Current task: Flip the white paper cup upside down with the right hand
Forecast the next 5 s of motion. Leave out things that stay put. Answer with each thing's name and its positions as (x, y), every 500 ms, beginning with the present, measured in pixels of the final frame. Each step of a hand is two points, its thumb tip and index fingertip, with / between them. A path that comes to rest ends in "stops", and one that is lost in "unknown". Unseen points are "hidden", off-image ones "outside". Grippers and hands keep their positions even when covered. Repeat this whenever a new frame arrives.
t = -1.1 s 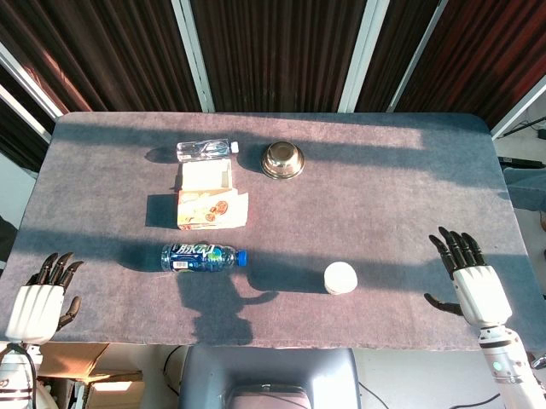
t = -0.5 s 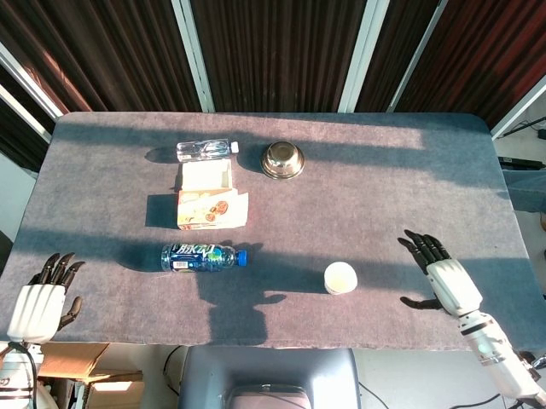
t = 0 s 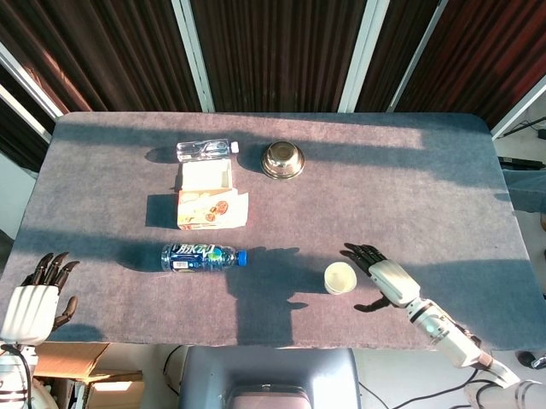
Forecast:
white paper cup: (340, 279) (343, 275) (350, 270) (364, 265) (370, 262) (363, 255) (361, 249) (360, 245) (366, 240) (368, 242) (362, 251)
right robot hand: (355, 307)/(340, 251) (343, 296)/(335, 251) (346, 284)/(341, 253) (369, 277)/(354, 247) (374, 274)/(357, 244) (379, 270)/(357, 228) (379, 259)/(366, 227) (374, 252)/(362, 227) (384, 242)/(380, 219) (386, 242)/(378, 221) (383, 249)/(359, 227)

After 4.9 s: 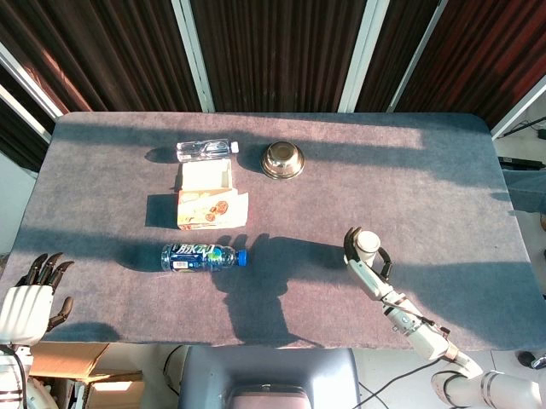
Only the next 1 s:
white paper cup: (363, 249) (358, 259) (358, 259)
right robot hand: (380, 249)/(359, 228) (395, 252)/(359, 222) (379, 301)/(350, 249)

